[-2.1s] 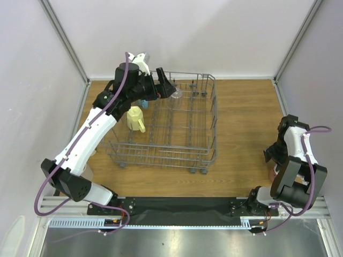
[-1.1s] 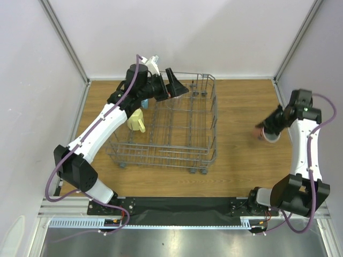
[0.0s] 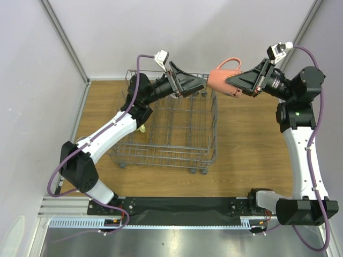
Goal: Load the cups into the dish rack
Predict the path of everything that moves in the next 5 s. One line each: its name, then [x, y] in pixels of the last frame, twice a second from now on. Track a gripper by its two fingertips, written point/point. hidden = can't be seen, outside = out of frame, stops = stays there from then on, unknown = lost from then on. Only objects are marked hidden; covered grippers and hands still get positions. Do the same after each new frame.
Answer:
pink mug: [225, 81] [225, 81] [227, 81] [227, 83] [232, 82] [223, 84] [220, 84] [220, 84] [218, 88] [216, 91] [211, 95]
robot's left gripper: [204, 86]/[206, 81] [208, 84]/[208, 77] [210, 81]/[211, 75] [209, 81]/[211, 75] [209, 89]/[212, 84] [214, 89]/[214, 85] [217, 87]/[218, 83] [217, 87]/[218, 82] [214, 89]/[216, 84] [212, 89]/[214, 84] [210, 94]/[212, 88]
robot's right gripper: [227, 79]/[227, 80] [225, 81]/[224, 82] [227, 82]/[226, 82] [227, 82]/[227, 83] [237, 80]/[237, 81] [221, 85]/[221, 85] [219, 84]/[219, 85] [219, 84]/[219, 85] [219, 86]/[218, 87] [217, 88]/[217, 89] [216, 88]/[217, 96]

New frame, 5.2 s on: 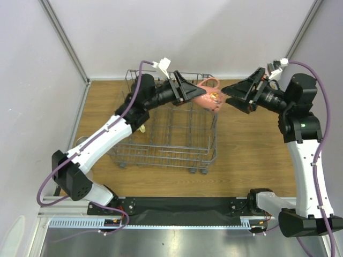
pink mug: [209, 97] [174, 98] [167, 109] [168, 116] [168, 119] stops
robot's left gripper: [198, 95]/[205, 90] [159, 92]/[173, 92] [158, 102]/[171, 103] [160, 109]/[173, 109] [161, 114]/[173, 114] [160, 110]/[177, 109] [139, 91]/[158, 89] [92, 120]/[107, 108] [83, 130]/[97, 116] [86, 139]/[95, 129] [85, 140]/[94, 131]
robot's right gripper: [222, 89]/[226, 99] [233, 101]/[241, 115] [239, 95]/[248, 109] [239, 96]/[249, 109] [239, 96]/[249, 110] [236, 98]/[246, 112] [227, 105]/[237, 117] [215, 111]/[226, 123] [218, 98]/[230, 108] [218, 94]/[231, 105] [219, 93]/[232, 103]

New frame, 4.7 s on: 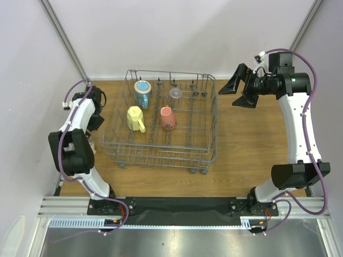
small cream cup with brown band: [87, 146] [87, 146] [87, 145] [88, 130] [106, 90] [163, 65] [192, 77] [198, 84] [198, 87] [197, 86] [191, 94]
robot's left gripper: [86, 140]/[95, 130] [86, 142]/[95, 133] [88, 143]/[93, 138] [93, 138]/[94, 136] [100, 80]/[100, 78] [168, 58]/[168, 57] [199, 69]/[198, 68] [203, 77]/[202, 75] [204, 80]/[203, 78] [191, 95]/[189, 76] [154, 102]/[160, 87]
robot's right gripper: [219, 93]/[232, 103] [219, 93]/[232, 104] [218, 94]/[231, 105] [217, 94]/[230, 105] [216, 96]/[228, 107] [206, 92]/[216, 100] [210, 87]/[214, 88] [201, 89]/[206, 89] [195, 91]/[200, 91] [193, 90]/[199, 91] [189, 90]/[199, 93]

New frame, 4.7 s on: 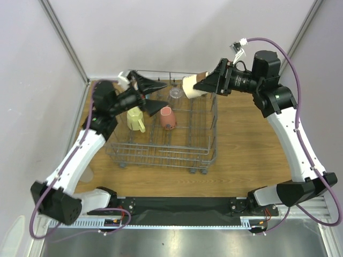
small cream cup with brown band: [196, 85] [187, 102] [189, 115] [191, 118] [193, 120] [194, 123] [195, 126] stops
robot's left gripper: [168, 102]/[168, 85] [143, 97]/[153, 85] [128, 109]/[143, 100] [122, 112]/[137, 101] [115, 111]/[130, 99] [103, 121]/[120, 107] [91, 118]/[108, 102] [82, 123]/[99, 108] [73, 145]/[81, 133] [82, 160]/[87, 151] [84, 161]/[88, 155]
robot's right gripper: [194, 86]/[201, 88] [182, 103]/[195, 103] [184, 118]/[198, 114] [186, 120]/[199, 116] [188, 123]/[201, 119] [185, 125]/[201, 121] [182, 116]/[199, 111] [188, 103]/[208, 99] [199, 103]/[220, 99] [203, 106]/[224, 103] [203, 104]/[224, 101]

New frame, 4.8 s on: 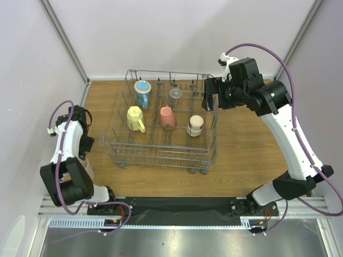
tall beige tumbler: [81, 169] [85, 166] [79, 151] [95, 113] [145, 90] [175, 81] [180, 80] [182, 81] [182, 83] [186, 84] [188, 92]
robot's left gripper: [83, 160]/[87, 152] [88, 159]/[88, 159] [81, 143]/[81, 142] [96, 103]/[97, 102] [142, 82]/[142, 81] [171, 75]/[171, 74] [175, 74]/[175, 74] [177, 75]/[177, 74] [168, 87]/[169, 76] [131, 97]/[142, 87] [129, 101]/[142, 92]
robot's right gripper: [204, 105]/[224, 102] [206, 102]/[227, 100] [203, 104]/[223, 102] [199, 113]/[217, 112] [190, 110]/[204, 110] [190, 91]/[198, 94] [192, 77]/[196, 80] [188, 76]/[190, 80] [188, 80]/[193, 84] [187, 75]/[198, 78] [184, 90]/[197, 88]

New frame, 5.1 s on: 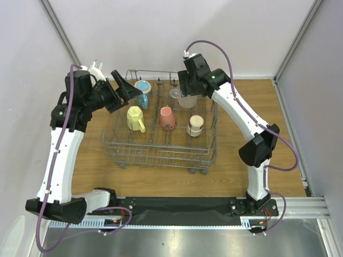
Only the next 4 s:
tall beige tumbler: [189, 94] [195, 93] [196, 94] [195, 98] [194, 100] [190, 103] stops
robot's left gripper: [128, 102]/[141, 92] [127, 102]/[140, 92] [125, 101]/[138, 91] [125, 101]/[138, 90] [126, 101]/[138, 90] [126, 101]/[138, 91] [126, 104]/[139, 94] [136, 110]/[145, 100] [157, 118]/[161, 111]
robot's right gripper: [185, 92]/[198, 90] [192, 92]/[205, 90] [192, 92]/[205, 91] [190, 96]/[203, 95] [191, 98]/[205, 97] [190, 100]/[207, 99] [187, 103]/[205, 100] [186, 104]/[205, 101] [208, 107]/[229, 109]

